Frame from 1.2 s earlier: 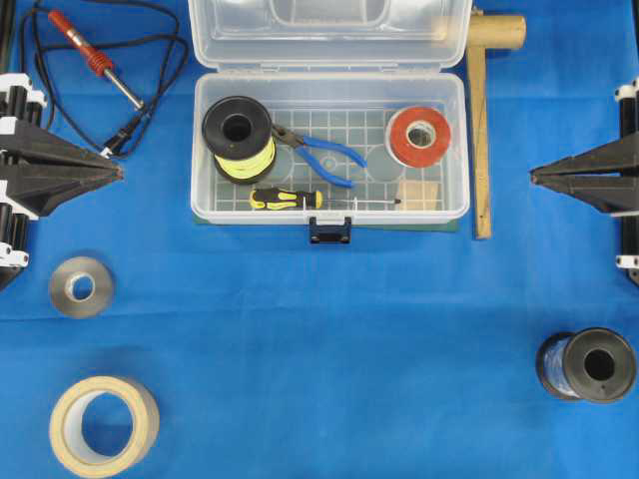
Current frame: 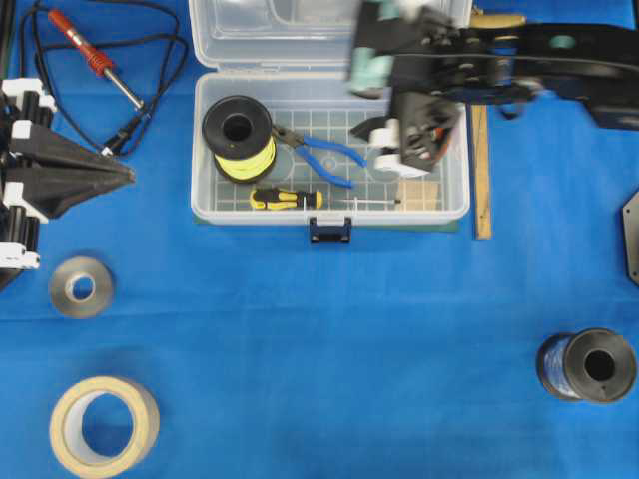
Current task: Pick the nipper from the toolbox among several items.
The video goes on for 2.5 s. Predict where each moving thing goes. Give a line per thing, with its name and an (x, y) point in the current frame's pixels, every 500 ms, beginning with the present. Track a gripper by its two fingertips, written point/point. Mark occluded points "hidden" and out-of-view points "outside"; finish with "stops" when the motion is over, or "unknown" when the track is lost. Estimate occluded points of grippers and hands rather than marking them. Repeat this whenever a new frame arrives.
blue-handled nipper: (318, 155) (318, 155) (318, 155) (313, 132) (317, 192) (324, 285)
right gripper: (359, 108)/(352, 133) (348, 118)/(346, 140) (337, 129)/(339, 147) (339, 115)/(341, 127) (355, 174)/(356, 184) (354, 267)/(355, 277)

